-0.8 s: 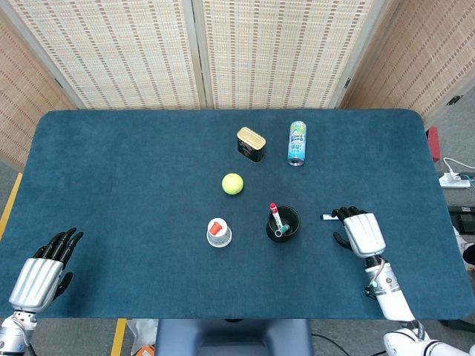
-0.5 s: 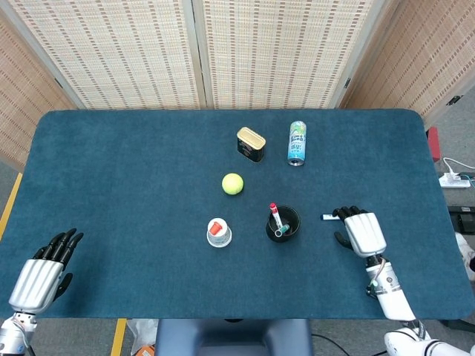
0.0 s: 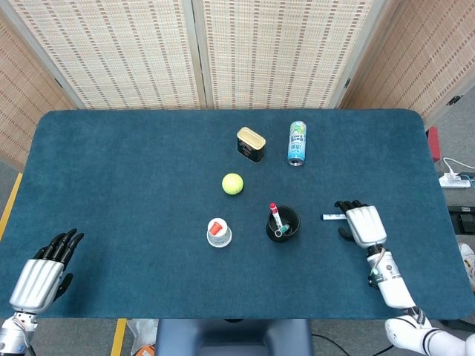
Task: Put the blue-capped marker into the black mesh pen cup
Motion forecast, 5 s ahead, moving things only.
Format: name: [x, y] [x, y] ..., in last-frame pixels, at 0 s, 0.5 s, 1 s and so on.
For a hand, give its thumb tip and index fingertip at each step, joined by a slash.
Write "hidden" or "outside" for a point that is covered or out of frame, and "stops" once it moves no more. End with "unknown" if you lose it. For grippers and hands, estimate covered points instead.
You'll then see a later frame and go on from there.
blue-capped white marker: [344, 217] [344, 217] [344, 216] [345, 216] [345, 218] [343, 218] [339, 214] [318, 215] [300, 219] [290, 223] [286, 225]
right robot hand: [340, 228]/[335, 205] [332, 228]/[329, 209] [330, 224]/[327, 211] [330, 222]/[327, 212] [331, 224]/[329, 214] [330, 225]/[329, 213] [324, 222]/[324, 210] [305, 222]/[308, 209] [290, 225]/[292, 211] [281, 227]/[284, 214] [276, 228]/[281, 217]

